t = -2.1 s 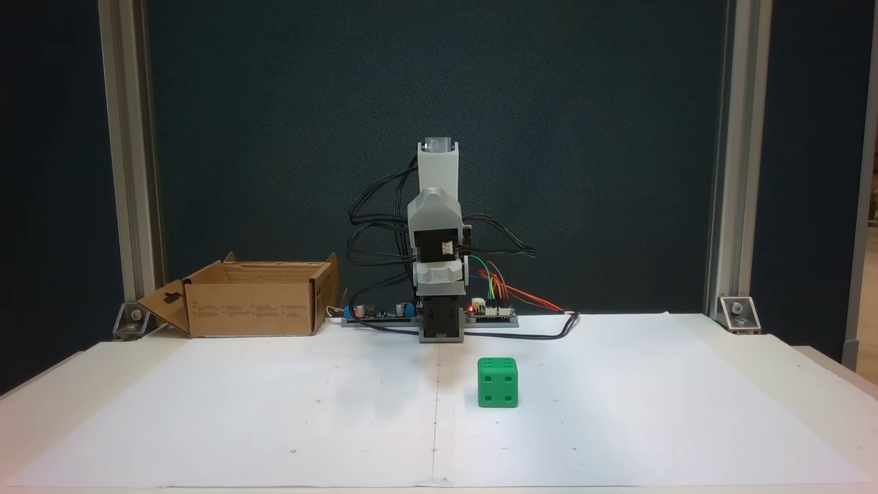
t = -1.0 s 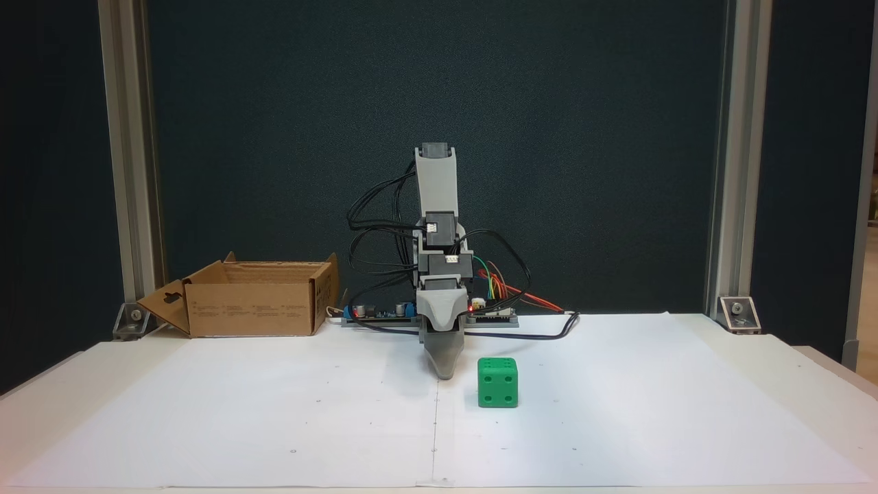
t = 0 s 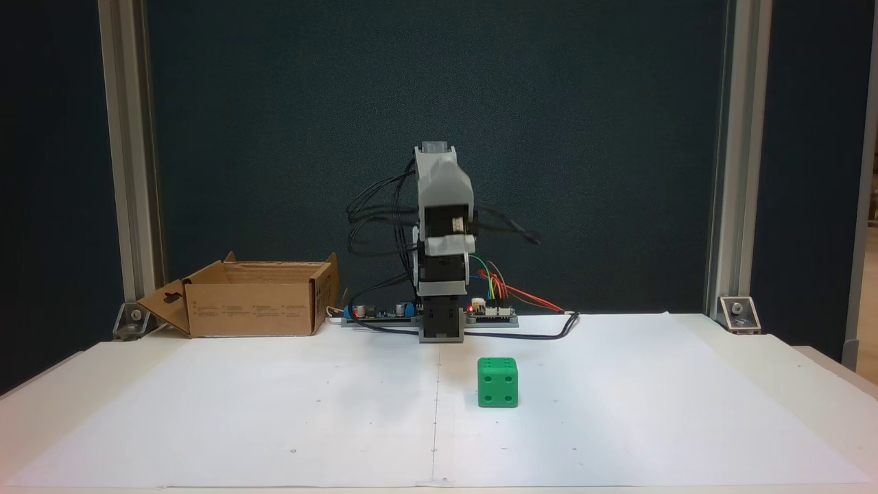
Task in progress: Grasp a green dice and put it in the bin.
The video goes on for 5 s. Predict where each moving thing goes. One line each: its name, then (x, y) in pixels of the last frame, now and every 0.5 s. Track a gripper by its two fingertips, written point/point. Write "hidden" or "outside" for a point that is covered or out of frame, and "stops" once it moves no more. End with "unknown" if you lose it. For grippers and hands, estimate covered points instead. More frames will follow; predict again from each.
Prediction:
gripper: (449, 164)/(459, 222) (449, 184)/(459, 248) (447, 223)/(456, 279) (454, 244)/(461, 278) (471, 280)/(475, 283) (473, 303)/(482, 294) (496, 330)/(499, 315) (498, 336)/(501, 321) (501, 342)/(503, 329) (502, 358)/(503, 341) (498, 389)/(500, 367)

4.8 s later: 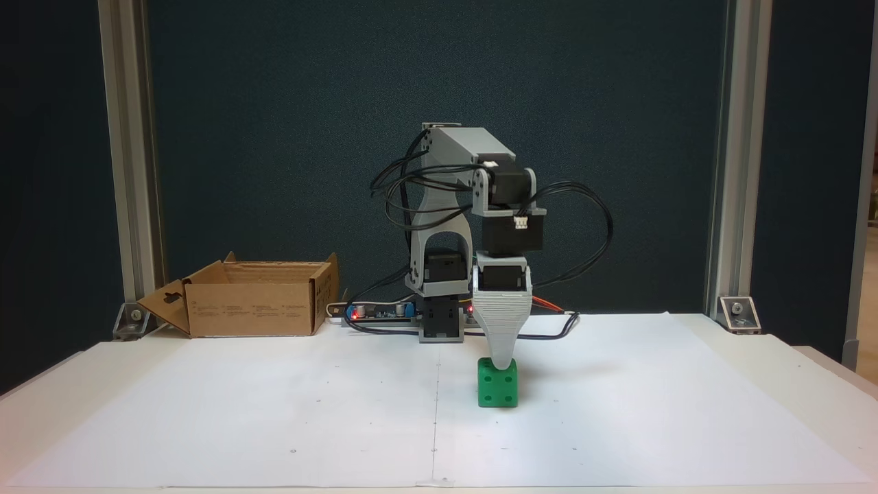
green dice: (498, 383) (498, 383) (498, 383) (498, 383) (495, 352) (479, 229) (404, 189) (258, 199) (280, 248) (280, 279) hidden
gripper: (502, 378)/(503, 358) (493, 397)/(497, 372) (493, 416)/(495, 388) (489, 420)/(491, 393) (486, 397)/(488, 383) (480, 225)/(484, 229) (374, 211)/(392, 217) (235, 211)/(261, 216) (265, 259)/(286, 261) (263, 280)/(286, 282) (175, 201)/(224, 228)

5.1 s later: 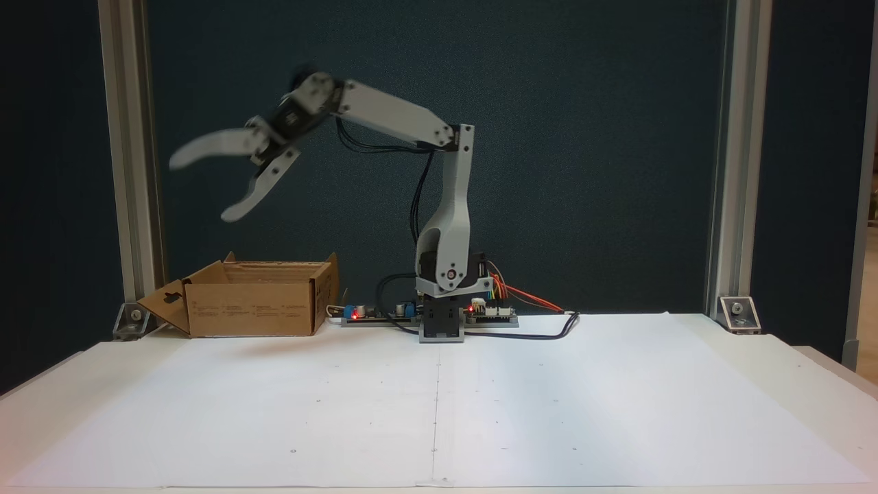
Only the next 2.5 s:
gripper: (160, 167)/(210, 206) (398, 291)/(416, 318) (411, 272)/(424, 318) (433, 194)/(443, 254) (429, 148)/(438, 206) (428, 180)/(436, 238)

